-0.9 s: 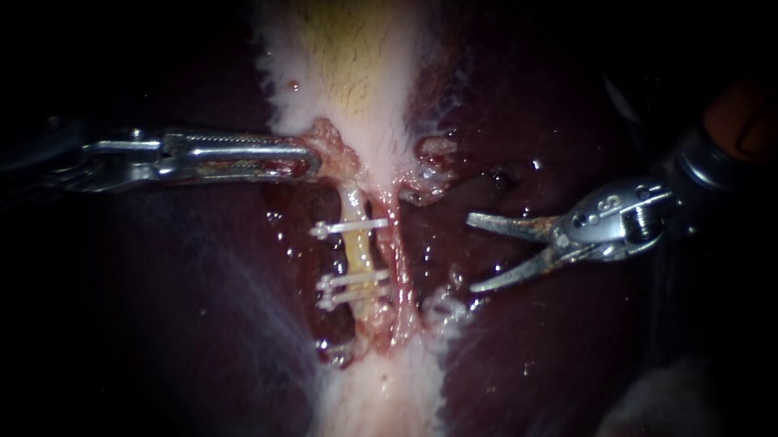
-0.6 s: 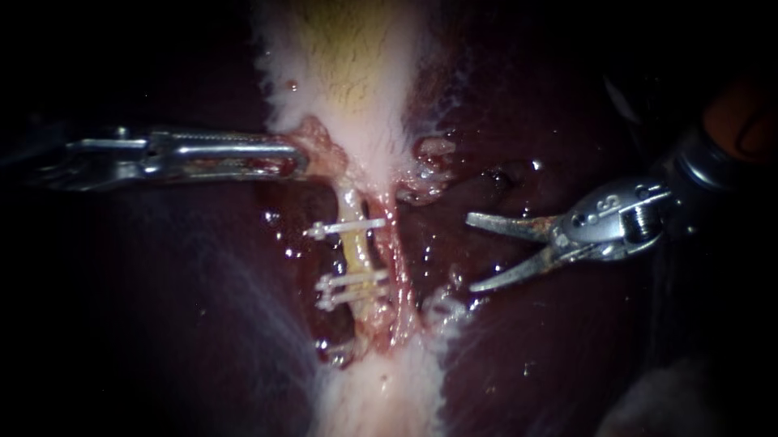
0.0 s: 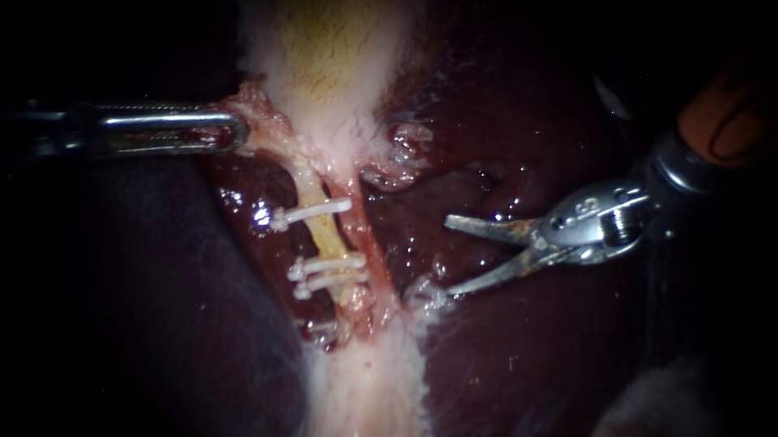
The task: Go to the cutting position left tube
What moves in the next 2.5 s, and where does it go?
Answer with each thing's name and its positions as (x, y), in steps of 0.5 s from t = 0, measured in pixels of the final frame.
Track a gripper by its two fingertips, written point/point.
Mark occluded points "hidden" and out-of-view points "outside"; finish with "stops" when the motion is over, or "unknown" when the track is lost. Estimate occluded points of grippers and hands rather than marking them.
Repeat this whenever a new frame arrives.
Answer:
yellowish tube with white clips: (323, 235) (328, 240) (327, 242) (326, 242) (324, 243) (316, 251)
left gripper: (248, 126)/(244, 140) (254, 136)/(250, 149) (255, 142)/(252, 155) (257, 145)/(254, 158) stops
right gripper: (445, 222)/(446, 293) (362, 239)/(361, 307) (337, 229)/(333, 295) (329, 225)/(311, 284) (304, 229)/(285, 285) (265, 251)/(265, 310)

